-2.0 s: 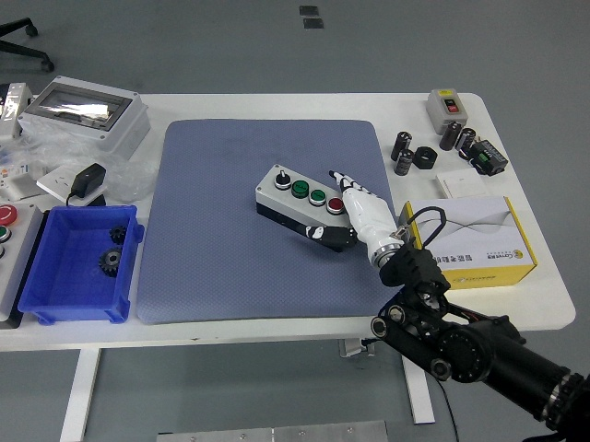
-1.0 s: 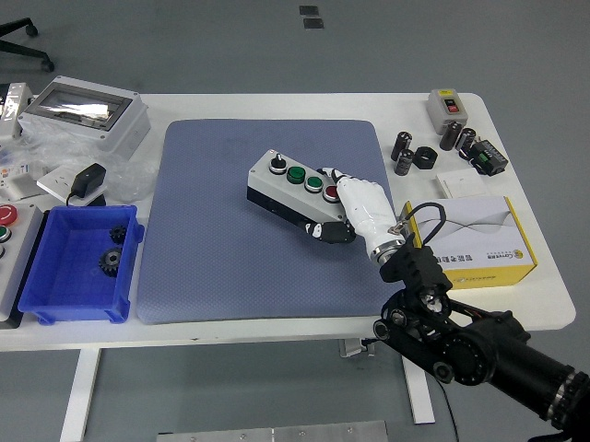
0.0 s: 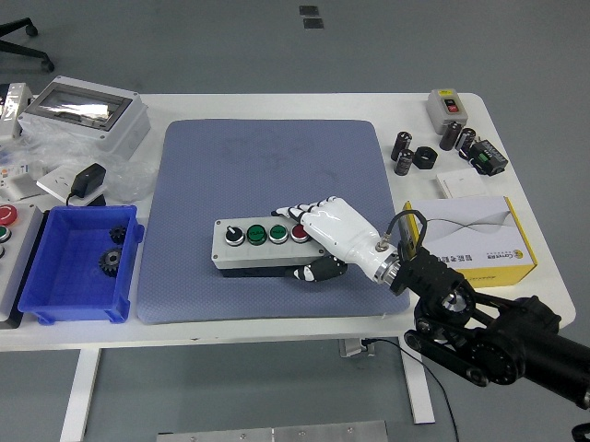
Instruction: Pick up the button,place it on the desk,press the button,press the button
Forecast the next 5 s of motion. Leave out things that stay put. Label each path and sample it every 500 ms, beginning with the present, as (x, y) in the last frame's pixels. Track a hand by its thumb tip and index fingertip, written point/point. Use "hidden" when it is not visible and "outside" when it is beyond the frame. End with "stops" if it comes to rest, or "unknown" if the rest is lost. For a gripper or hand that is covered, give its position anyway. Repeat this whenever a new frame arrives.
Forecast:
grey push-button control box: (271, 246) (279, 250) (281, 250) (285, 241) (289, 242) (292, 241) (294, 242) (298, 245) stops
white five-fingered robot hand: (286, 274)/(272, 214) (292, 276)/(279, 219) (298, 275)/(282, 208) (309, 257)/(290, 201) (314, 258)/(295, 201) (317, 256)/(297, 199) (321, 258)/(300, 201) (325, 262)/(306, 201) (319, 266)/(303, 203) (325, 263)/(312, 200) (325, 266)/(312, 198)

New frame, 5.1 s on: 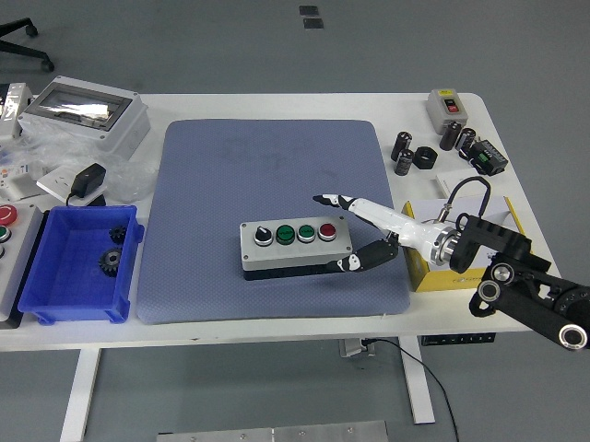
white five-fingered robot hand: (325, 266)/(313, 198) (336, 220)/(331, 150) (321, 259)/(315, 200) (346, 242)/(345, 185) (372, 233)/(367, 179) (367, 252)/(346, 217) (358, 248)/(332, 234) (351, 249)/(325, 235) (346, 227)/(320, 208) (384, 180)/(359, 156) (485, 145)/(449, 126)

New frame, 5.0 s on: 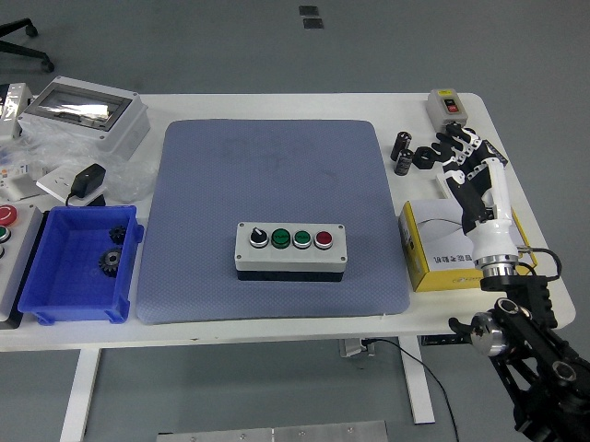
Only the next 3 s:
white five-fingered robot hand: (485, 145)/(449, 126) (473, 118)/(438, 107) (455, 115)/(423, 107) (457, 119)/(425, 111) (457, 121)/(428, 115) (449, 122)/(420, 117) (436, 126)/(408, 122)

